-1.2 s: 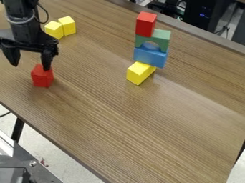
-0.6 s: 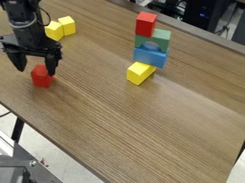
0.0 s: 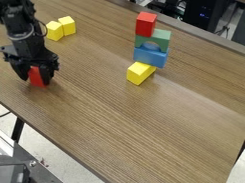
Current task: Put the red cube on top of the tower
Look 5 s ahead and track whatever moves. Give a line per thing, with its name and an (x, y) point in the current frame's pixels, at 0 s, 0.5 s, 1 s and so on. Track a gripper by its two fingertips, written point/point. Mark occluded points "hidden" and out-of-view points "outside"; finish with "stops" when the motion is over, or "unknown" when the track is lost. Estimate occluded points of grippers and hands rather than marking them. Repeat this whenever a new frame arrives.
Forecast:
red cube: (39, 76) (50, 71) (103, 44) (136, 28) (158, 20) (176, 13) (180, 10) (174, 14) (168, 18) (165, 22) (164, 26)
black robot gripper: (25, 80)/(46, 84) (38, 78)/(58, 82) (89, 49)/(109, 56) (124, 34)/(145, 39) (150, 30)/(170, 28) (172, 25)/(190, 18) (178, 23)/(191, 14) (171, 26)/(183, 17) (166, 30)/(178, 21) (163, 33)/(176, 24) (162, 36)/(175, 28)

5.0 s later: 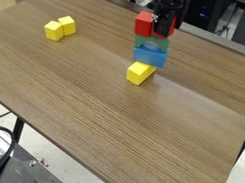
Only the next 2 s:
black robot gripper: (162, 36)/(175, 28) (155, 40)/(175, 29) (154, 42)/(176, 30) outside outside

